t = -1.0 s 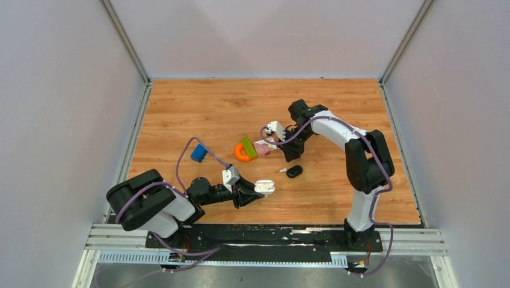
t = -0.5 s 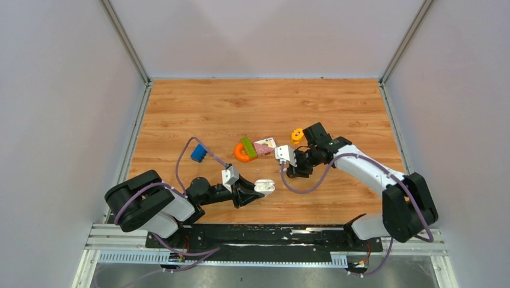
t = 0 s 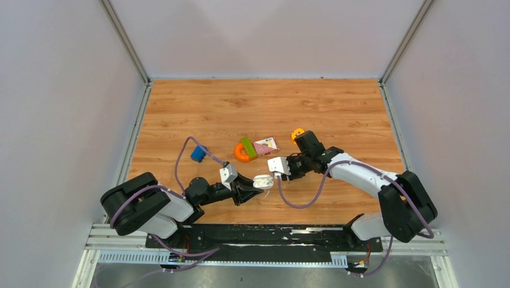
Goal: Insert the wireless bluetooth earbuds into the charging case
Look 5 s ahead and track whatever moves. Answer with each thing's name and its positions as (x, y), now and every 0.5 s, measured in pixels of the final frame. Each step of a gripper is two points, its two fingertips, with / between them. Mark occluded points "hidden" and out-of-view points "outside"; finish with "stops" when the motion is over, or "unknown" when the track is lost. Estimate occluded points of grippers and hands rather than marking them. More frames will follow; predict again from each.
white earbud: hidden hidden hidden hidden (283, 150) (273, 163) (264, 178) hidden hidden hidden hidden
robot's right gripper: (284, 175)/(282, 168) (283, 175)/(282, 169) (282, 173)/(281, 170) (282, 164)/(282, 163) (288, 152)/(288, 150) (274, 162)/(274, 160) (262, 178)/(262, 177) (260, 185)/(259, 184) stops

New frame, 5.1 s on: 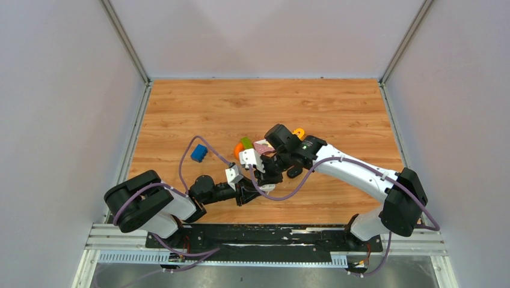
white charging case: (267, 187) (267, 187) (266, 185) (265, 184) (265, 184) (265, 184) (265, 184) (266, 182) (274, 175) (277, 168) (277, 167)
robot's left gripper: (263, 187)/(265, 192) (263, 187)/(265, 191) (263, 185)/(265, 190) (264, 186)/(265, 190) (264, 186)/(265, 191) (264, 186)/(265, 190) (263, 184)/(265, 189) (264, 184)/(266, 188) (272, 180)/(275, 180) (274, 175)/(283, 171) (242, 159)/(260, 159)
robot's right gripper: (259, 185)/(258, 183) (259, 185)/(259, 183) (259, 184)/(259, 179) (267, 184)/(264, 166) (273, 191)/(269, 170) (276, 197)/(269, 173) (277, 202)/(268, 179) (275, 180)/(275, 155) (293, 141)/(309, 123) (294, 138)/(312, 121) (296, 136)/(315, 120)

